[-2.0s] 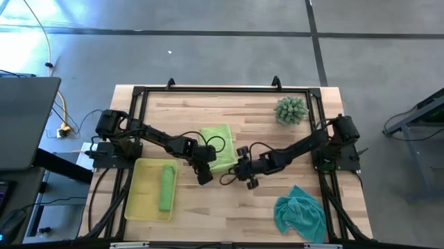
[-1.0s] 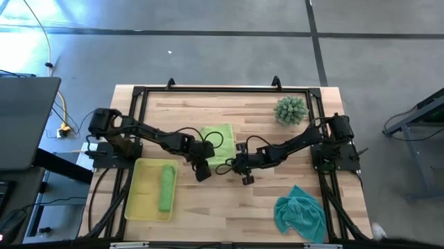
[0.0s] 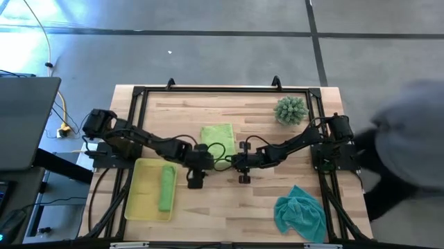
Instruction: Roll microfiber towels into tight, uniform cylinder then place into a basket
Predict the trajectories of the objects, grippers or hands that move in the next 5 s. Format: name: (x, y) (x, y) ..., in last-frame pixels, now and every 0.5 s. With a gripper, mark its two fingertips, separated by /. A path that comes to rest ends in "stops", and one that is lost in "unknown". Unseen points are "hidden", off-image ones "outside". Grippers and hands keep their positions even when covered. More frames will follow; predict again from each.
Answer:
light green microfiber towel: (219, 147) (219, 147) (219, 147) (218, 146) (217, 146) (215, 149) (215, 151) (213, 151) (212, 151) stops
robot's left gripper: (209, 169)/(208, 175) (209, 163)/(209, 169) (210, 162)/(210, 169) (209, 161)/(209, 167) (207, 168)/(207, 168) (207, 178)/(207, 179) (204, 172)/(205, 172) stops
robot's right gripper: (235, 165)/(235, 162) (234, 164)/(235, 162) (234, 165)/(234, 162) (234, 164)/(234, 162) (234, 165)/(234, 164) (233, 177)/(233, 177) (230, 164)/(230, 163) (232, 169)/(231, 163) (228, 167)/(227, 162) (228, 164)/(227, 158) (226, 164)/(225, 158)

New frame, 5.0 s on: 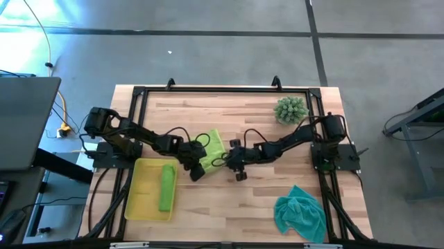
light green microfiber towel: (210, 152) (211, 153) (213, 154) (214, 156) stops
robot's left gripper: (203, 174)/(203, 174) (199, 170)/(200, 172) (202, 165)/(202, 168) (204, 168)/(203, 175) (207, 166)/(206, 174) (206, 169)/(206, 171) (206, 177)/(206, 177) (207, 173)/(207, 173) stops
robot's right gripper: (226, 164)/(225, 158) (227, 161)/(227, 160) (229, 169)/(229, 169) (230, 171)/(230, 171) (230, 171)/(230, 171) (229, 170)/(230, 168) (229, 172)/(227, 167) (231, 179)/(229, 174) (230, 180)/(228, 174) (229, 176)/(227, 170) (228, 174)/(227, 166)

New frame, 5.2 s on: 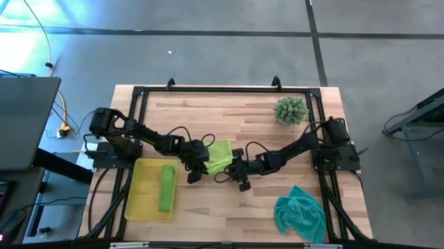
light green microfiber towel: (216, 158) (215, 158) (216, 158) (218, 159) (220, 159) (220, 162) (220, 165) (219, 164) (219, 163) (219, 163) (218, 167)
robot's right gripper: (229, 174)/(227, 166) (229, 168)/(230, 166) (230, 171)/(230, 170) (231, 175)/(231, 175) (231, 174)/(231, 174) (229, 173)/(230, 171) (229, 179)/(228, 174) (231, 185)/(230, 180) (230, 178)/(229, 170) (231, 173)/(231, 166) (234, 172)/(234, 168)

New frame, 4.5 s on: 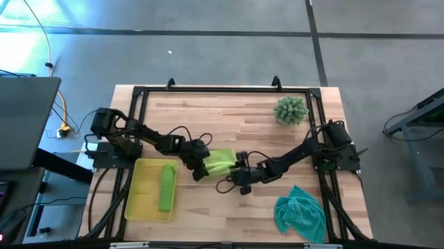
light green microfiber towel: (219, 163) (218, 167) (218, 172) (218, 176) (218, 175) (219, 173) (221, 176) (219, 175) stops
robot's left gripper: (207, 175)/(207, 176) (208, 168)/(209, 172) (205, 153)/(205, 156) (202, 170)/(201, 175) (209, 176)/(208, 183) (211, 178)/(210, 185) (207, 187)/(207, 187) (207, 181)/(207, 182) (207, 181)/(207, 181) (207, 180)/(207, 182) (198, 174)/(198, 177)
robot's right gripper: (231, 173)/(231, 166) (234, 172)/(234, 168) (235, 172)/(235, 171) (231, 184)/(231, 184) (232, 183)/(232, 183) (232, 183)/(232, 183) (232, 183)/(231, 179) (233, 185)/(231, 182) (231, 183)/(229, 176) (231, 178)/(230, 172) (232, 177)/(232, 176)

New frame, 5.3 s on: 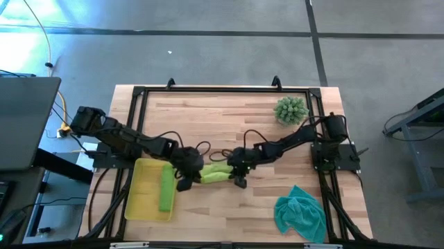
light green microfiber towel: (216, 173) (216, 173) (216, 173) (217, 172) (221, 177) stops
robot's left gripper: (201, 179)/(200, 182) (199, 175)/(199, 179) (206, 176)/(205, 180) (208, 170)/(207, 177) (207, 181)/(207, 188) (209, 181)/(209, 187) (209, 180)/(211, 185) stops
robot's right gripper: (232, 179)/(232, 179) (232, 178)/(232, 178) (232, 178)/(232, 178) (231, 179)/(232, 177) (232, 179)/(231, 174) (232, 186)/(230, 180) (231, 186)/(230, 176) (239, 180)/(238, 172) (232, 189)/(231, 181) (230, 192)/(229, 183) (226, 188)/(225, 180)

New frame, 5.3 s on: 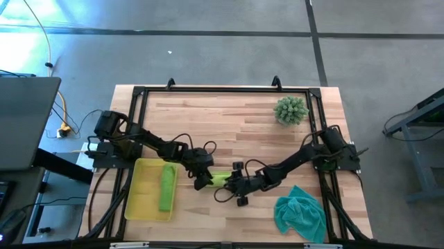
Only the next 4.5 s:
light green microfiber towel: (220, 179) (220, 179) (216, 178) (216, 177) (218, 176) (219, 174) (209, 159) (182, 148) (165, 155) (155, 168)
robot's left gripper: (211, 180)/(212, 184) (208, 179)/(207, 184) (212, 178)/(210, 185) (215, 176)/(214, 184) (217, 174)/(217, 178) (215, 177)/(215, 178) (206, 156)/(206, 156) (174, 148)/(174, 149) (156, 148)/(157, 148) (150, 171)/(151, 171)
robot's right gripper: (227, 187)/(226, 179) (229, 179)/(229, 178) (226, 182)/(226, 182) (225, 179)/(225, 179) (224, 179)/(224, 178) (237, 178)/(237, 174) (246, 171)/(247, 165) stops

